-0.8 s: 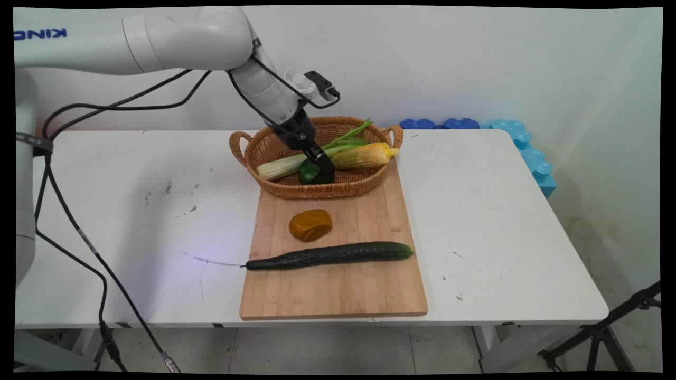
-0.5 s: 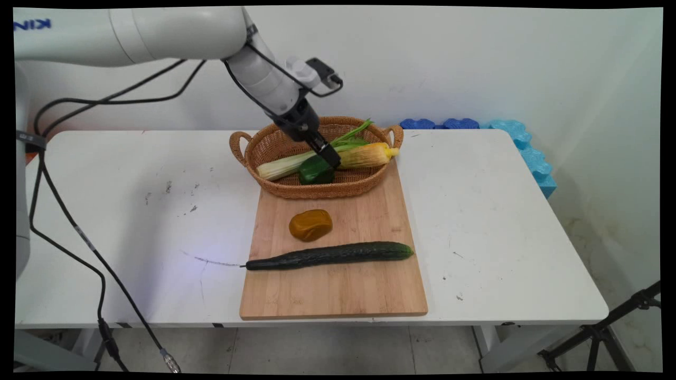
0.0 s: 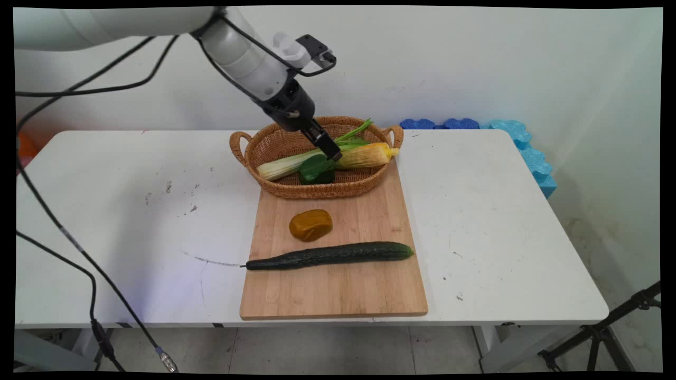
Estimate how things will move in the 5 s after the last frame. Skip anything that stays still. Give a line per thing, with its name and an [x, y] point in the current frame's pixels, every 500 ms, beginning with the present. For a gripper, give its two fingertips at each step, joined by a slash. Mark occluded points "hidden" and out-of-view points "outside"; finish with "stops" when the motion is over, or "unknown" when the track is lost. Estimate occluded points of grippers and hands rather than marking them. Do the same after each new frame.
brown potato: [311, 225] [311, 225] [311, 225] [311, 225] [312, 223] [314, 220] [308, 197] [294, 162] [275, 132] [272, 133] [268, 134]
black robot gripper: [338, 159]/[336, 151] [327, 188]/[328, 180] [314, 215]/[319, 206] [309, 232]/[314, 217] [311, 235]/[314, 216] [315, 233]/[314, 213] [311, 211]/[308, 192] [299, 174]/[295, 157] [282, 141]/[278, 127] [280, 141]/[276, 127] [277, 142]/[274, 128]

